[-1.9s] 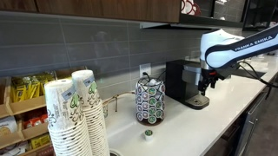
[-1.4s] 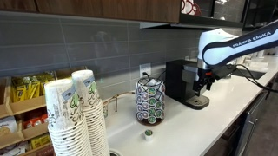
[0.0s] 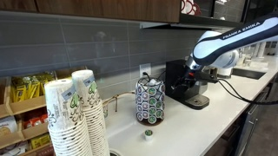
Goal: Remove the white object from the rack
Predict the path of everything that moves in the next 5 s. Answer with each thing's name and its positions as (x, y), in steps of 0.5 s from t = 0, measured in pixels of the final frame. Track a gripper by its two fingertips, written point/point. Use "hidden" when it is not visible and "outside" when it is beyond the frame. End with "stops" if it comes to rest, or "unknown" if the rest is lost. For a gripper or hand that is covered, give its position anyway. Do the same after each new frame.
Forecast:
gripper: (183, 93)/(172, 92) (183, 93)/(172, 92) (178, 93)/(167, 88) (173, 93)/(164, 86) (170, 94)/(162, 86) (169, 94)/(161, 86) (169, 93)/(162, 84) (168, 93)/(161, 84) (166, 93)/(161, 84) stops

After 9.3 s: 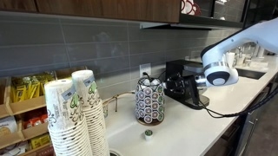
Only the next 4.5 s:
white coffee pod: (163, 85) (166, 86) (168, 87) (172, 91) (177, 101) (182, 110) (185, 118) (187, 122) (189, 125) (189, 126)
gripper: (166, 89)/(164, 83) (168, 89)/(165, 83) (172, 90)/(169, 84) (177, 93)/(173, 88) (182, 100)/(176, 96) (187, 109)/(181, 107) (190, 114)/(183, 114) (191, 117)/(185, 118) (192, 119)/(184, 120) (192, 110)/(180, 112)

